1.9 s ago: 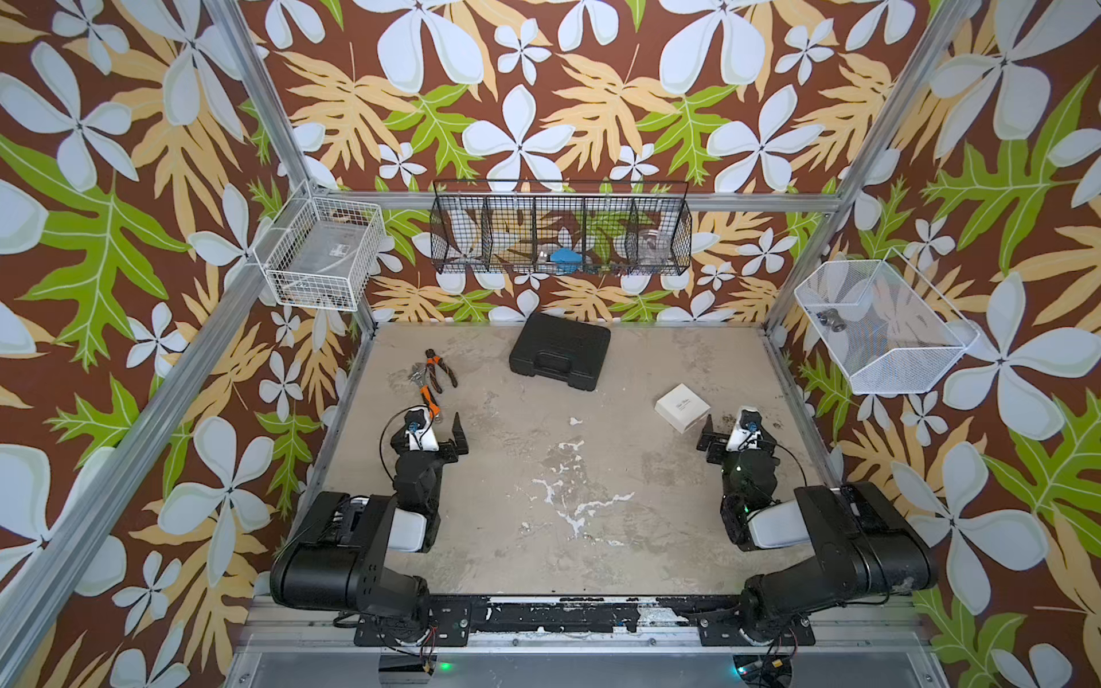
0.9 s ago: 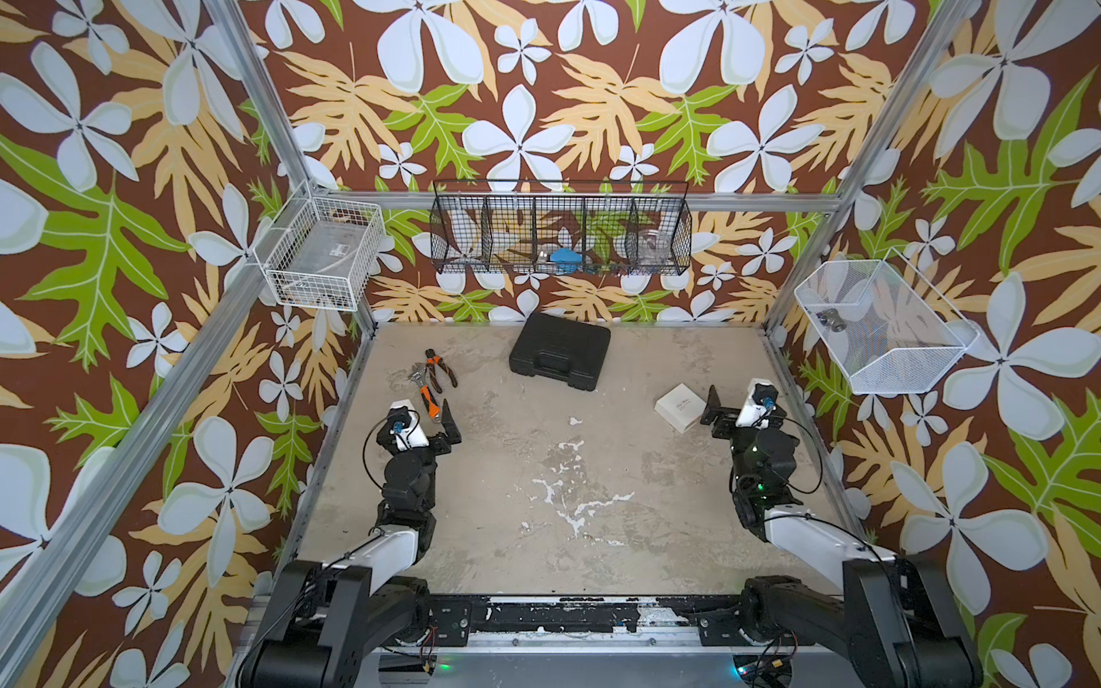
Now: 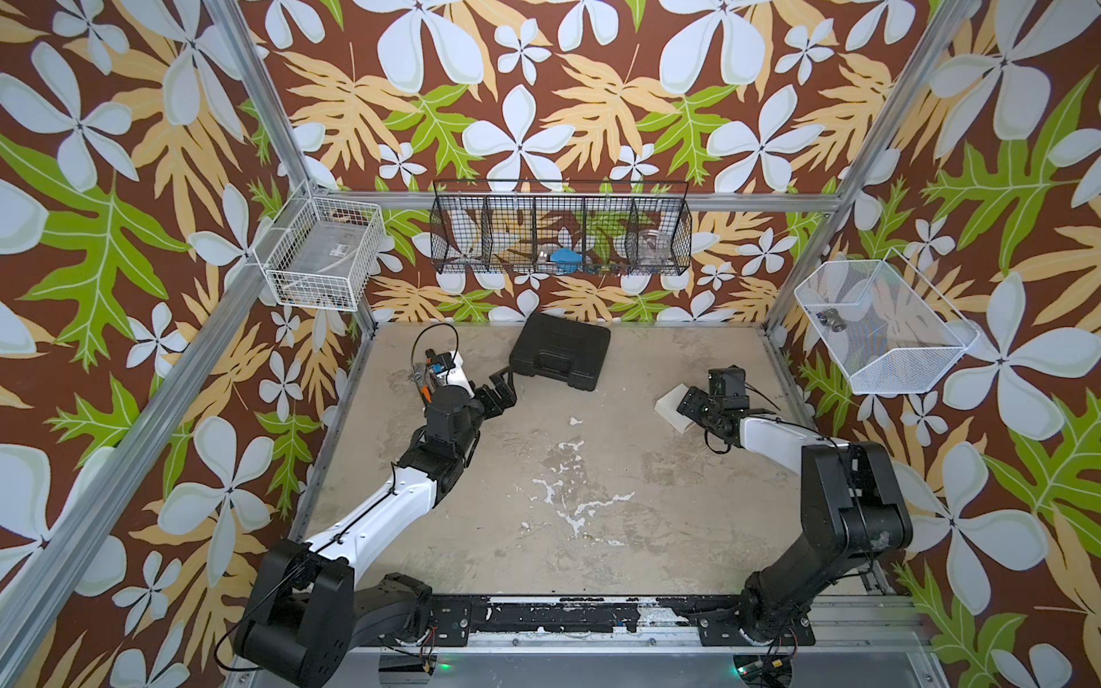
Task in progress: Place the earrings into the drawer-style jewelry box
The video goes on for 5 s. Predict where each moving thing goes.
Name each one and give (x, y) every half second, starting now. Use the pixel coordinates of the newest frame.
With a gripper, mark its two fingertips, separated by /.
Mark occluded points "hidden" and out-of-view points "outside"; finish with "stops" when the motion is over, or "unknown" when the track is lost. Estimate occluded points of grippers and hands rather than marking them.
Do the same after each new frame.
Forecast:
white drawer-style jewelry box: (681, 408) (640, 414) (584, 436) (568, 445) stops
robot's left gripper: (473, 383)/(508, 369) (489, 394)/(523, 385) (500, 424)/(529, 415) (517, 439)/(539, 431) (537, 442)/(552, 436) (539, 444)/(554, 439) (541, 443)/(554, 438) (541, 443)/(555, 438) (538, 445)/(559, 437) (541, 449)/(560, 444) (547, 450)/(570, 445)
robot's right gripper: (684, 401)/(710, 416) (659, 402)/(676, 408) (582, 437)/(598, 437) (599, 434)/(614, 438) (589, 442)/(596, 446) (588, 437)/(593, 440) (587, 443)/(590, 444) (585, 440)/(586, 441) (586, 439)/(587, 439) (591, 438)/(591, 438) (596, 436)/(597, 437)

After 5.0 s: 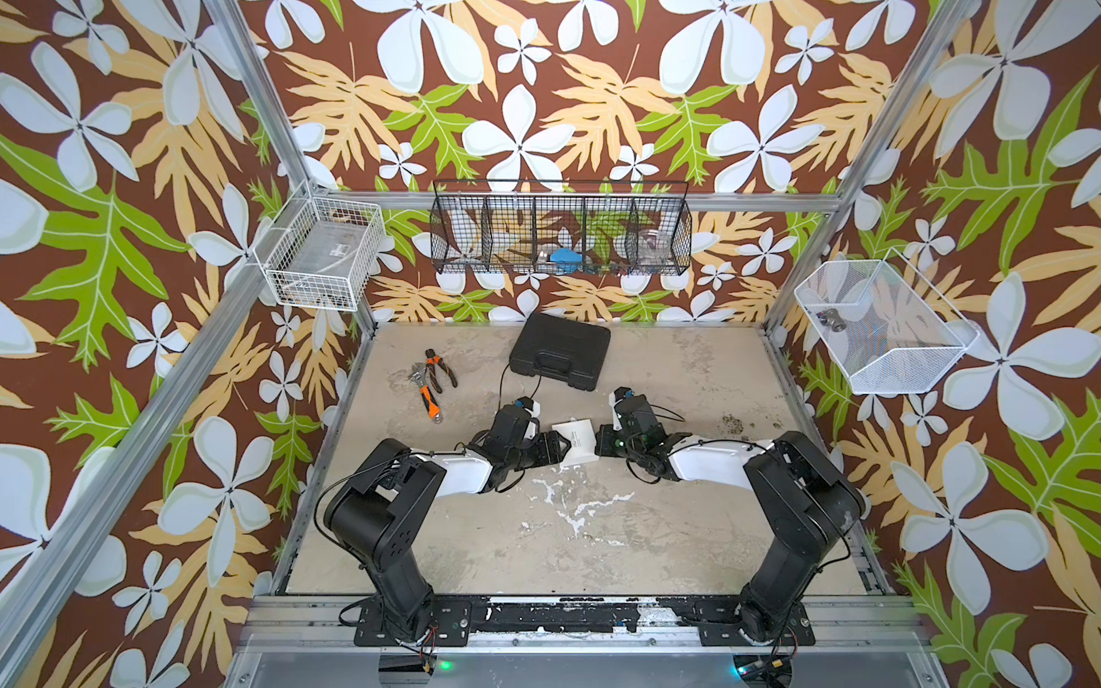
robot's right gripper: (596, 436)/(597, 437) (600, 438)/(600, 438) (605, 438)/(605, 438) (615, 437)/(615, 437) (606, 434)/(609, 435) (602, 439)/(605, 440) (610, 437)/(611, 437) (619, 436)/(620, 436) (628, 435)/(629, 435) (631, 435)/(632, 435) (628, 427)/(636, 428)

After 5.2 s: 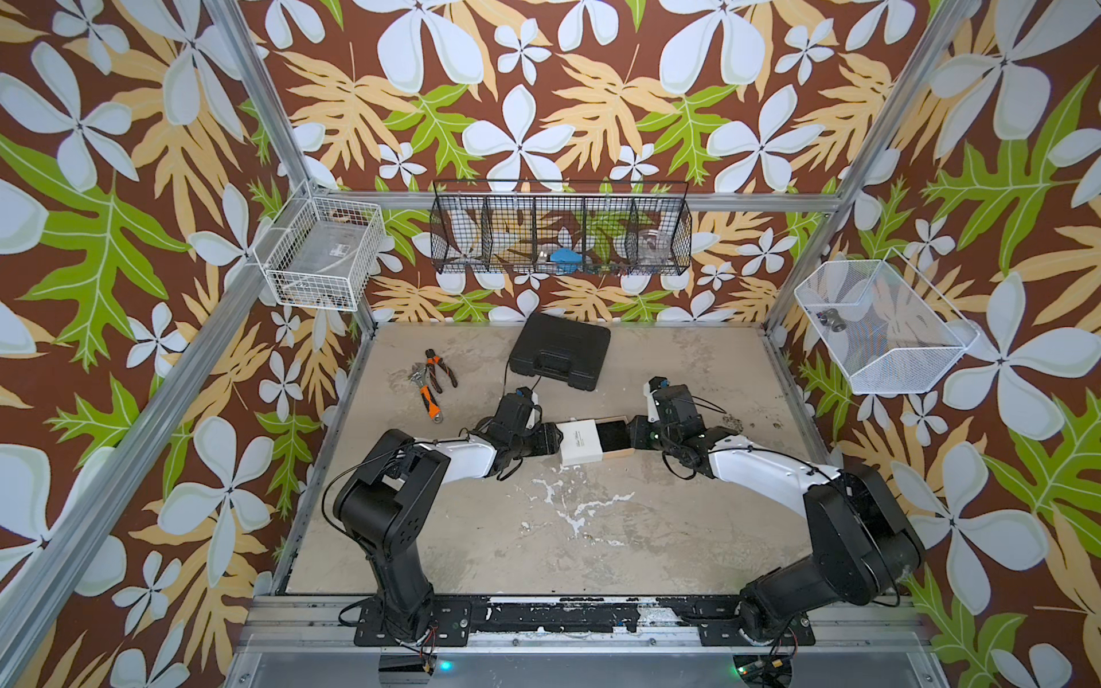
tiny earring: (576, 550) (576, 550) hidden hidden (576, 550) (576, 550) (576, 550) (575, 549) (582, 541) (585, 520) (577, 502)
robot's left gripper: (538, 439)/(562, 436) (532, 443)/(558, 441) (506, 481)/(533, 479) (505, 487)/(531, 485) (504, 487)/(530, 485) (504, 487)/(530, 486) (503, 487)/(530, 486) (504, 487)/(530, 486) (504, 486)/(530, 484) (526, 487)/(549, 486) (553, 478)/(568, 473)
robot's right gripper: (628, 427)/(638, 428) (607, 476)/(615, 474) (581, 541)/(588, 535) (580, 537)/(588, 529) (580, 539)/(587, 532) (585, 540)/(591, 532) (587, 539)/(591, 533) (586, 537)/(589, 533) (589, 532)/(590, 531) (590, 516)/(591, 515) (579, 500)/(580, 499)

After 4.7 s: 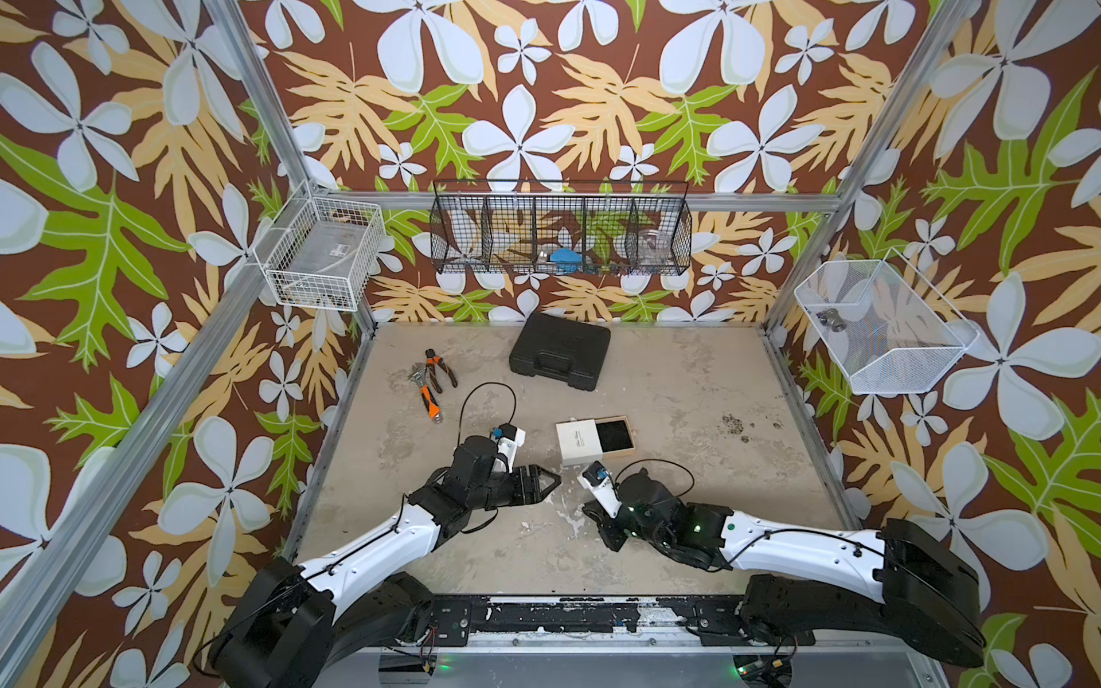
tiny earring: (581, 507) (575, 499) (569, 492) (570, 492) (571, 492) (575, 485) (578, 473) stops
robot's left gripper: (540, 484)/(560, 480) (557, 485)/(569, 480) (564, 494)/(573, 490) (569, 495)/(575, 492) (572, 493)/(574, 492) (573, 491)/(574, 491) (576, 469)/(576, 469) stops
robot's right gripper: (584, 510)/(585, 509) (576, 495)/(577, 494) (573, 496)/(574, 494) (572, 498)/(573, 496) (573, 498)/(573, 496) (575, 498)/(577, 493) (597, 485)/(602, 477) (589, 485)/(593, 476) (578, 485)/(584, 470) stops

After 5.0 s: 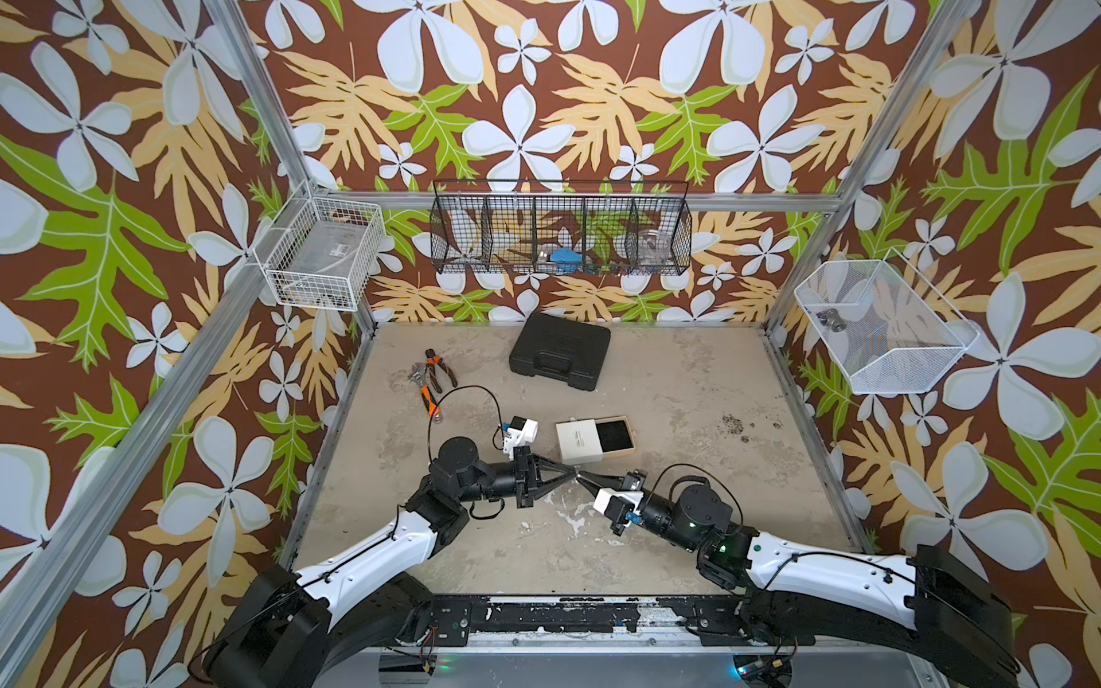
tiny earring: (578, 471) (583, 457) hidden hidden hidden hidden hidden (614, 437) stops
robot's left gripper: (574, 472)/(574, 472) (574, 477)/(577, 463) (538, 429)/(552, 417) (510, 481)/(532, 470) (503, 493)/(527, 484) stops
robot's right gripper: (578, 477)/(579, 473) (579, 468)/(580, 466) (604, 428)/(605, 426) (639, 413)/(640, 412) (627, 434)/(628, 433) (623, 437)/(624, 436) (621, 436)/(622, 435) (619, 433)/(620, 432) (617, 433)/(619, 433) (616, 436)/(617, 435) (611, 420)/(620, 413)

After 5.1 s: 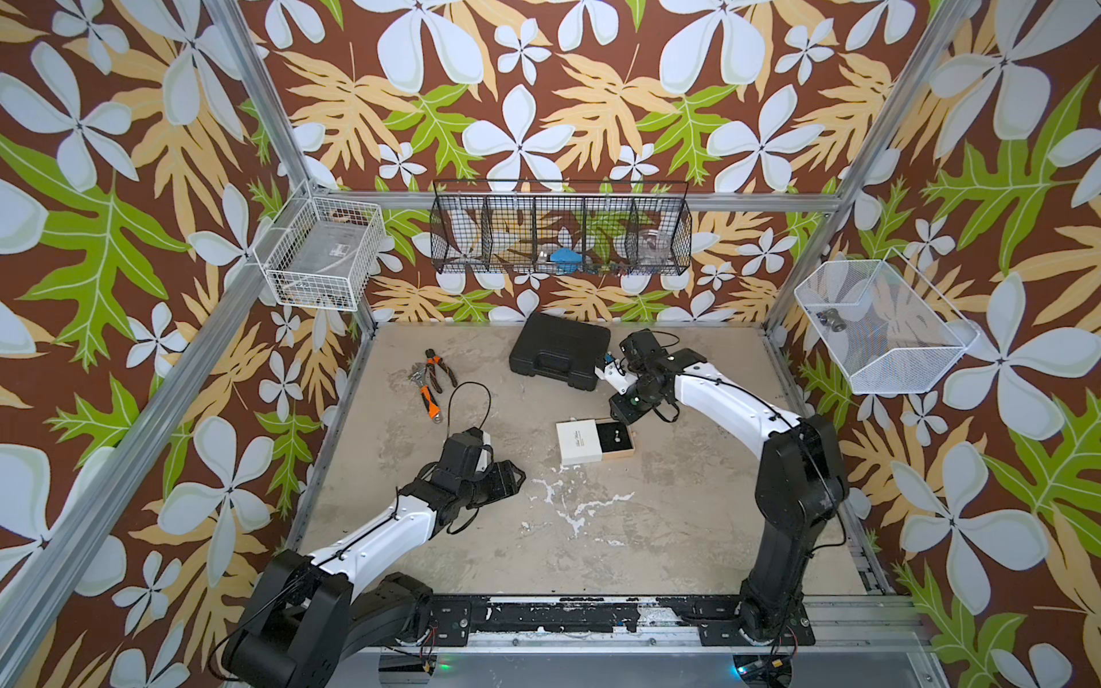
tiny earring: (521, 549) (521, 549) (521, 549) (521, 549) (521, 549) (521, 549) (521, 549) (521, 549) (534, 540) (546, 523) (559, 492)
robot's left gripper: (501, 486)/(525, 477) (493, 477)/(515, 468) (477, 462)/(501, 452) (475, 459)/(500, 449) (475, 462)/(500, 453) (476, 463)/(501, 454) (477, 463)/(502, 454) (477, 463)/(502, 454) (477, 462)/(502, 453) (486, 465)/(510, 457) (516, 466)/(532, 461)
robot's right gripper: (612, 417)/(621, 410) (574, 476)/(581, 468) (539, 522)/(545, 510) (522, 521)/(527, 512) (528, 529)/(533, 520) (527, 534)/(531, 525) (524, 536)/(527, 527) (524, 534)/(526, 528) (535, 527)/(536, 524) (546, 522)/(547, 519) (562, 491)/(563, 489)

